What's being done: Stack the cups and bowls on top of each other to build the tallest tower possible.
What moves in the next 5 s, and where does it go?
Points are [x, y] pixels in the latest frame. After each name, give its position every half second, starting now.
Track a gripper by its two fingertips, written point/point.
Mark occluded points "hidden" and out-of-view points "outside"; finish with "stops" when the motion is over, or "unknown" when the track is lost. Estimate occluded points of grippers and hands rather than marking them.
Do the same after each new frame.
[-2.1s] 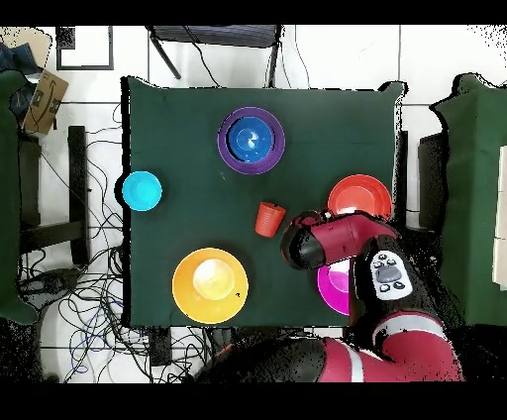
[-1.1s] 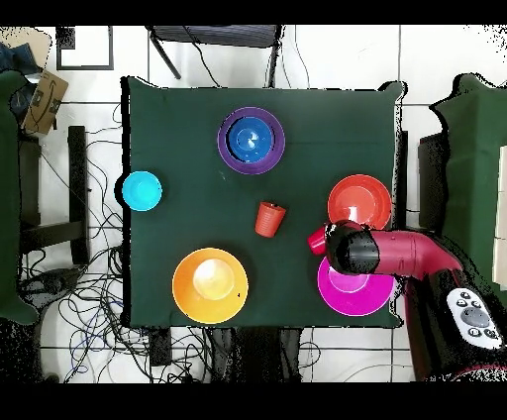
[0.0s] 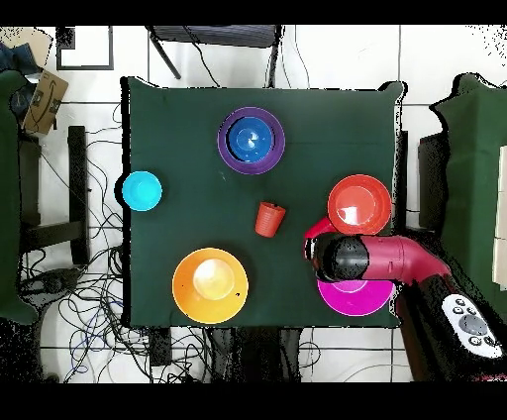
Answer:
magenta bowl: [356, 279] [356, 279] [356, 279] [356, 279] [350, 268] [348, 259] [349, 245] [344, 234] [322, 199] [301, 171] [291, 156]
crimson cup: [322, 233] [322, 233] [322, 233] [322, 233] [320, 231] [313, 224] [304, 216] [302, 214] hidden hidden hidden
gripper: [313, 247]/[329, 247] [315, 262]/[330, 262] [314, 270]/[329, 268] [308, 268]/[323, 266] [314, 275]/[315, 275] [309, 262]/[309, 262] [316, 260]/[316, 260] [307, 234]/[307, 234] [286, 200]/[286, 200] [266, 171]/[266, 171] [253, 162]/[253, 162]

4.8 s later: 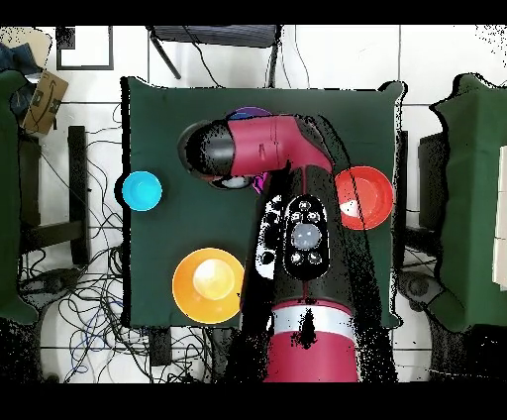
magenta bowl: [289, 158] [295, 153] [305, 151] [309, 152] [307, 149] [304, 147] [295, 147] [277, 149] [270, 153] [270, 149] [272, 147]
gripper: [254, 162]/[254, 162] [258, 161]/[258, 161] [274, 157]/[274, 157] [276, 156]/[276, 156] [272, 155]/[272, 155] [270, 155]/[270, 155] [258, 149]/[258, 149] [240, 144]/[240, 144] [237, 152]/[237, 152] [238, 149]/[238, 149] [238, 147]/[238, 147]

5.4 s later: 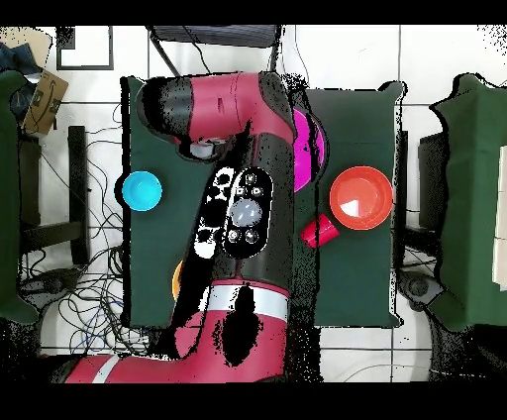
magenta bowl: [275, 149] [276, 143] [272, 144] [269, 145] [269, 145] [265, 146] [256, 151] [250, 156] stops
gripper: [239, 144]/[239, 144] [239, 141]/[239, 141] [232, 140]/[232, 140] [226, 142]/[226, 142] [229, 142]/[229, 142] [224, 142]/[224, 142] [214, 145]/[214, 145] stops

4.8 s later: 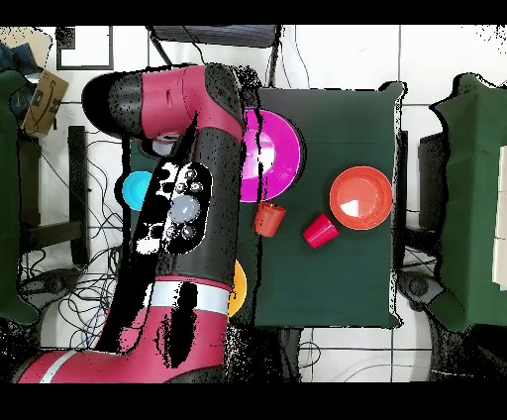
magenta bowl: [253, 155] [252, 156] [252, 156] [253, 156] [257, 157] [261, 160] [260, 163] [256, 163] [255, 161] [255, 160] [255, 169]
gripper: [213, 146]/[213, 146] [213, 145]/[213, 145] [213, 144]/[213, 144] [213, 143]/[213, 143] [217, 149]/[217, 149] [224, 157]/[224, 157] [221, 157]/[221, 157] [216, 157]/[216, 157] [215, 154]/[215, 154] [215, 154]/[215, 154] [218, 159]/[218, 159]

